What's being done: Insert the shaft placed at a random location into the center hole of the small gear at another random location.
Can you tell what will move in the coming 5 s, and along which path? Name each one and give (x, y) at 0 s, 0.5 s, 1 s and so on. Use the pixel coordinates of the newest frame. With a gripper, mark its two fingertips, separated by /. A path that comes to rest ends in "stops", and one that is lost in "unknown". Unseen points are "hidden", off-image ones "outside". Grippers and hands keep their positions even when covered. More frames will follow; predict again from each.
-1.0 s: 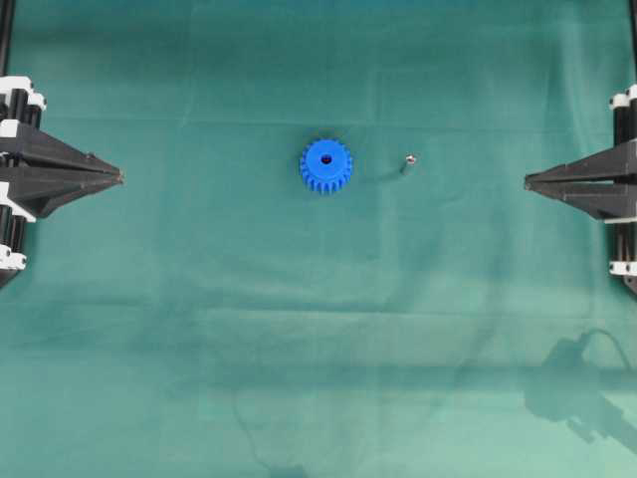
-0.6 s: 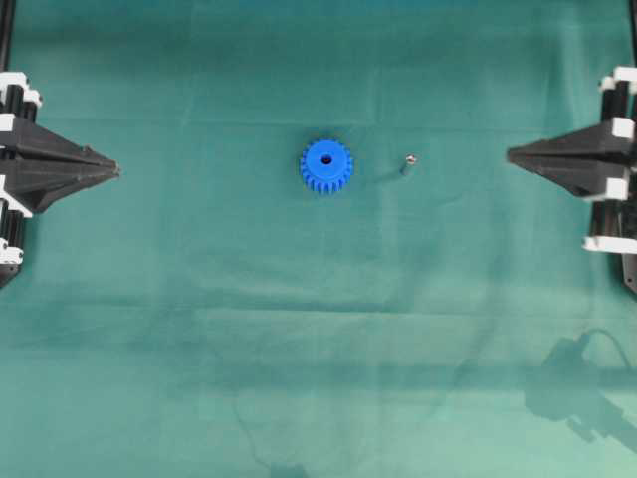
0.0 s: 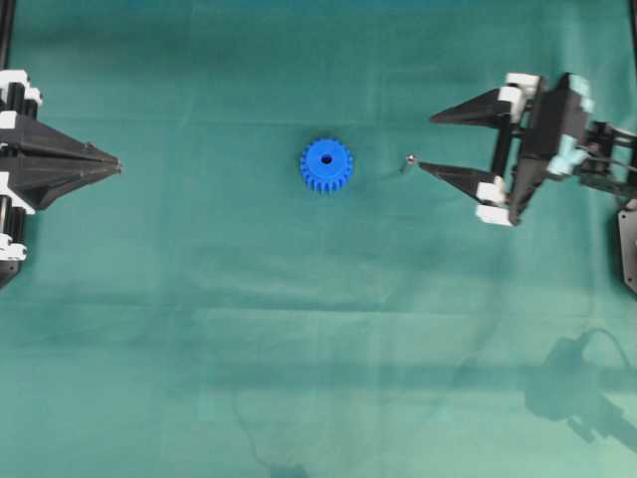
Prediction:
small metal shaft: (408, 164) (408, 164) (409, 162) (410, 159) (409, 144) (377, 140) (348, 143) (324, 146) (324, 150) (324, 150) (326, 157)
robot's right gripper: (412, 165)/(427, 108) (387, 171)/(403, 125) (392, 159)/(399, 139) (392, 156)/(397, 141) (400, 142)/(406, 127) (354, 137)/(359, 120) (305, 140)/(311, 123) (304, 143)/(309, 127) (303, 146)/(308, 130) (304, 147)/(309, 131) (305, 153)/(311, 137)

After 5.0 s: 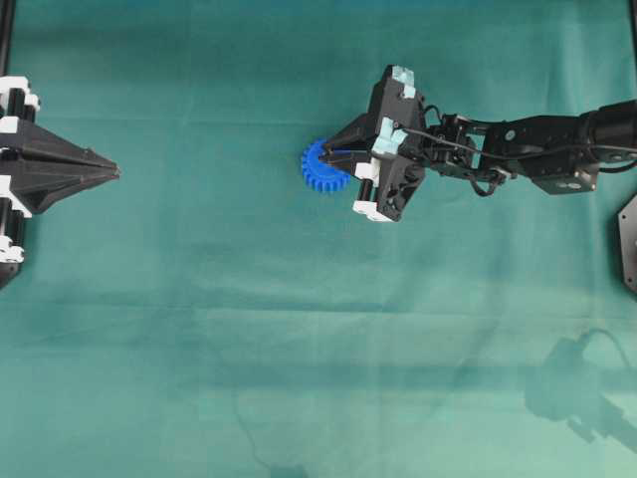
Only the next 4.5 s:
robot's right gripper: (306, 153)/(311, 138) (307, 153)/(312, 138) (302, 166)/(318, 123) (297, 162)/(314, 112) (303, 151)/(320, 96) (349, 167)/(364, 111) (422, 175)/(435, 117) (432, 176)/(444, 118) stops

